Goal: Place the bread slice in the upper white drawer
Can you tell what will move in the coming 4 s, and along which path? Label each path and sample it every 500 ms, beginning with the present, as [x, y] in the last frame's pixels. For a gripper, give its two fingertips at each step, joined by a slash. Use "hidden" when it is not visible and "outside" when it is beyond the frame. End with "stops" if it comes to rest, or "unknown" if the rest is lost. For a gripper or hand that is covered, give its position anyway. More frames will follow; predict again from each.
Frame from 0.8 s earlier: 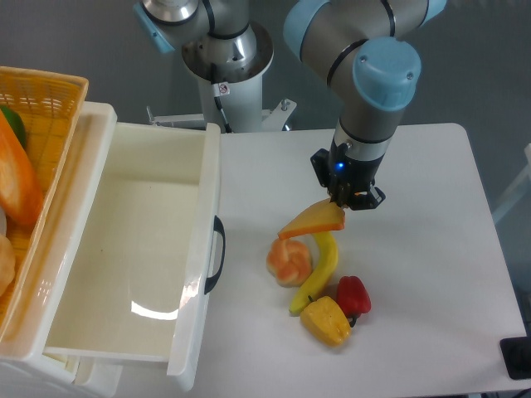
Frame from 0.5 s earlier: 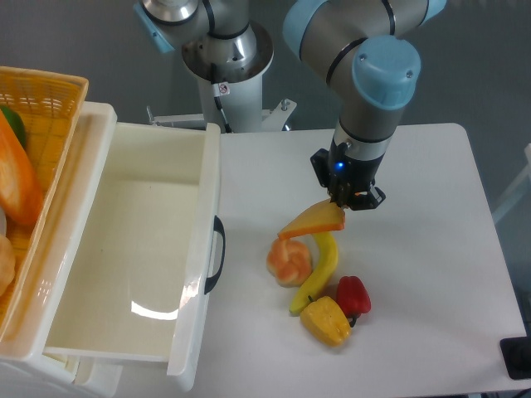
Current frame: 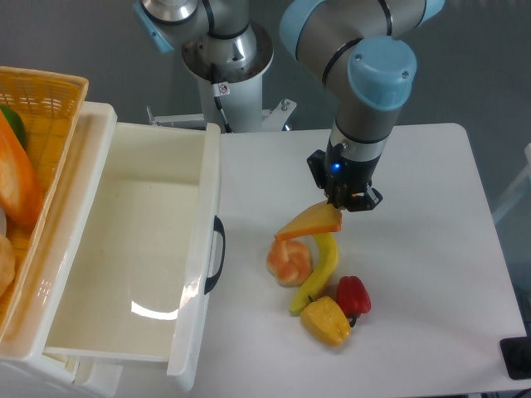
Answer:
bread slice: [312, 221] [308, 221] [287, 209] [265, 197] [218, 184] [170, 170] [145, 175] [149, 234] [150, 251]
gripper: [336, 208]/[336, 208] [331, 206]/[331, 206] [315, 203]/[315, 203] [284, 181]/[284, 181] [233, 142]/[233, 142] [184, 147]/[184, 147] [162, 161]/[157, 159] [184, 170]/[140, 148] [199, 171]/[153, 149]

